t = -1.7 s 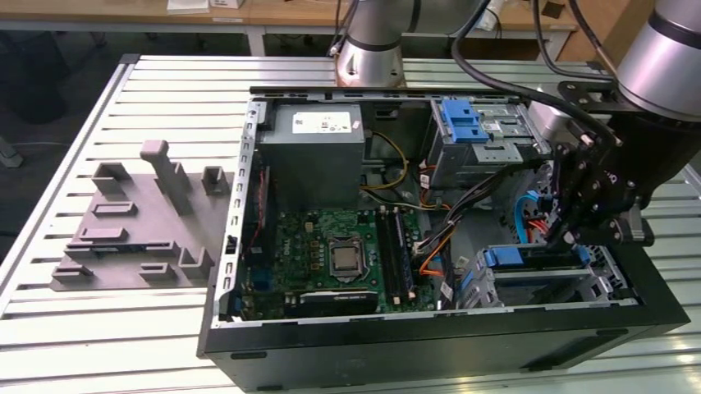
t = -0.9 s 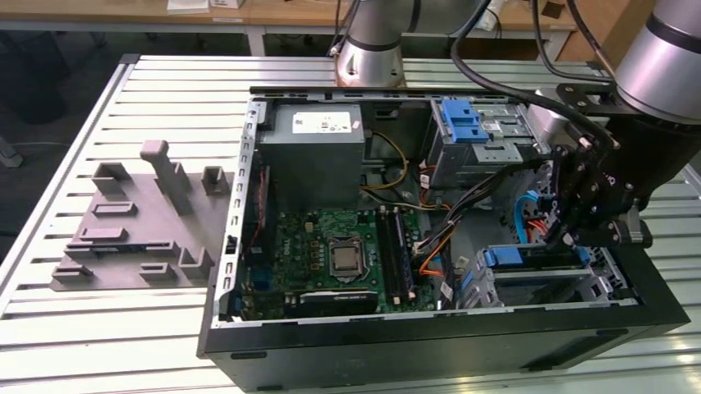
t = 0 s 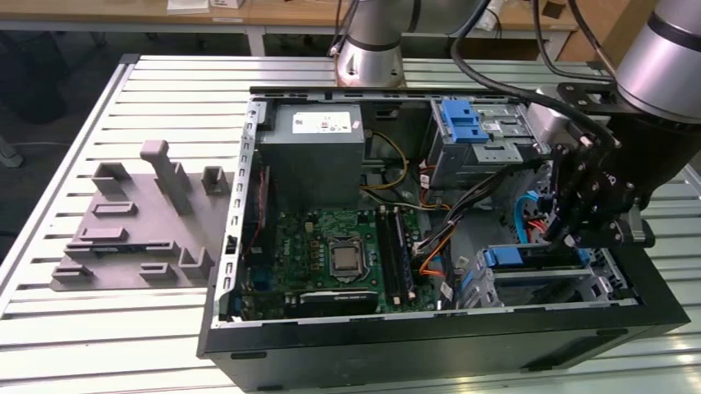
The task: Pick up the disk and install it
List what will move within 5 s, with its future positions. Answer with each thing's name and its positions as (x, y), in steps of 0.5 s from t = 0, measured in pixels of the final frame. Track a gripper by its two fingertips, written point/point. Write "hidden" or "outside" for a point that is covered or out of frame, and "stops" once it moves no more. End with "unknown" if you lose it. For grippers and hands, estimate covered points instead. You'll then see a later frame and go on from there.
gripper: (555, 239)/(560, 249) (559, 234)/(565, 244) (562, 238)/(562, 239) (562, 238)/(562, 239) (562, 238)/(562, 239) (562, 238)/(562, 239) (557, 238)/(558, 239) (557, 236)/(557, 237) (559, 232)/(559, 233) (547, 233)/(548, 233) (553, 226)/(553, 227)

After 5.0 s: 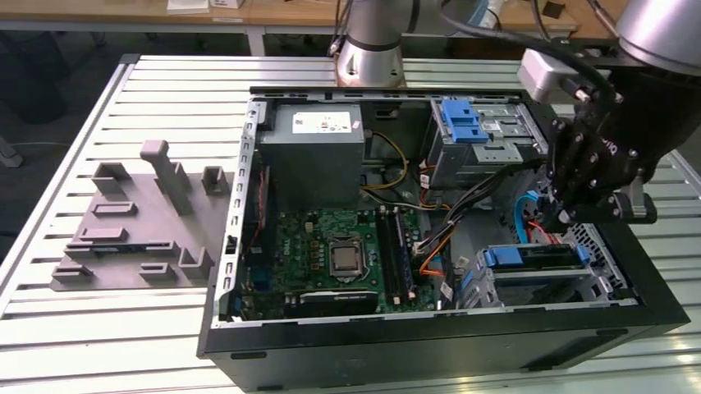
gripper: (553, 226)/(553, 227) (558, 218)/(558, 218) (559, 210)/(560, 211) (554, 200)/(555, 201) (551, 194)/(551, 195) (546, 192)/(549, 197) (542, 191)/(548, 202) (539, 195)/(545, 206) (538, 202)/(541, 207) stops

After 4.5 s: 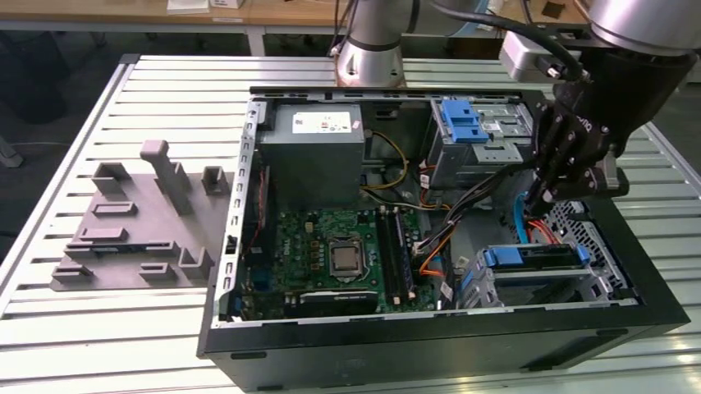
gripper: (535, 204)/(538, 208) (535, 207)/(537, 211) (536, 210)/(538, 214) (537, 218)/(539, 222) (538, 220)/(540, 225) (541, 222)/(543, 227) (544, 228)/(546, 233) (544, 233)/(546, 238) stops

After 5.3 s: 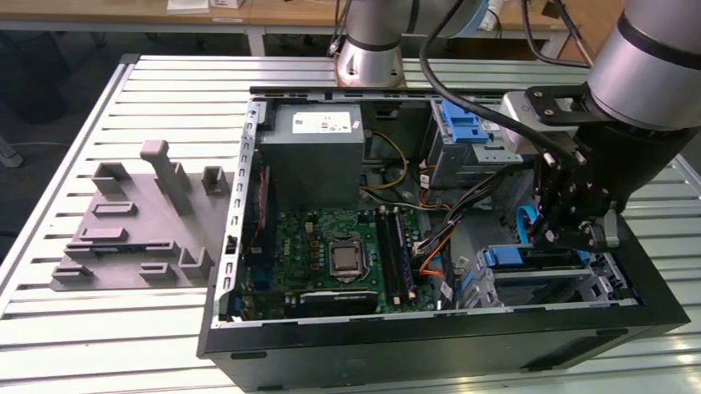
gripper: (540, 236)/(542, 241) (540, 240)/(542, 245) (540, 240)/(542, 245) (540, 241)/(542, 246) (540, 241)/(542, 246) (539, 242)/(541, 247) (539, 243)/(541, 248) (538, 243)/(540, 248) (538, 243)/(540, 248) (536, 238)/(542, 254) (535, 232)/(545, 257)

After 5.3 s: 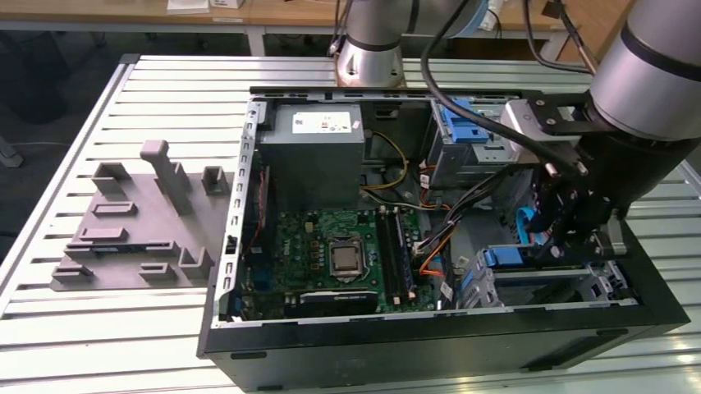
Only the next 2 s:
gripper: (537, 230)/(547, 255) (541, 225)/(551, 251) (545, 231)/(549, 241) stops

